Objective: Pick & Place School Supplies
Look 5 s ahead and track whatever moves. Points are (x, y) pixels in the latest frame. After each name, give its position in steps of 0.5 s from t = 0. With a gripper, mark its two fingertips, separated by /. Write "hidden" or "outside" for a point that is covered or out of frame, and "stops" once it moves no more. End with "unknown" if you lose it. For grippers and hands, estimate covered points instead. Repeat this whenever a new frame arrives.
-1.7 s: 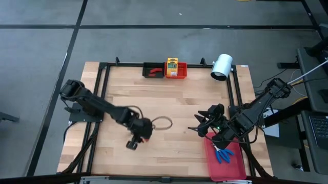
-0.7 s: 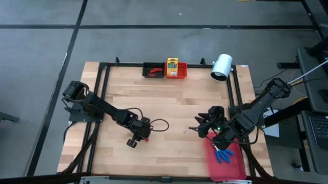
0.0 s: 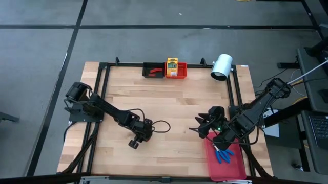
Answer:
small red plastic piece: hidden hidden hidden hidden hidden hidden hidden (142, 135) (147, 131) (156, 93) (159, 73)
robot's left gripper: (148, 138)/(146, 141) (148, 137)/(146, 139) (146, 141)/(144, 143) (146, 139)/(143, 142) (146, 138)/(144, 141) (147, 136)/(145, 139) (147, 134)/(145, 137) (147, 132)/(145, 136) (147, 132)/(147, 132) (167, 93)/(167, 93) (158, 70)/(158, 71)

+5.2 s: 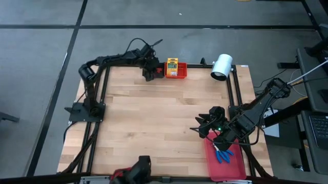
robot's left gripper: (158, 72)/(158, 72) (156, 71)/(156, 71) (158, 68)/(158, 71) (148, 65)/(149, 68) (140, 84)/(142, 88) (136, 97)/(136, 101) (131, 97)/(132, 102) stops
robot's right gripper: (196, 118)/(199, 115) (196, 117)/(199, 114) (195, 117)/(199, 114) (199, 121)/(202, 118) (201, 126)/(204, 123) (203, 130)/(206, 126) (203, 128)/(206, 124) (203, 128)/(206, 123) (203, 127)/(205, 123) (206, 133)/(208, 128) (178, 121)/(178, 116)

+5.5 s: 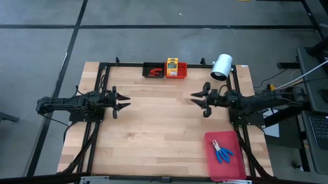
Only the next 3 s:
robot's right gripper: (190, 99)/(190, 95) (202, 101)/(202, 97) (206, 104)/(206, 99) (207, 111)/(206, 107) stops

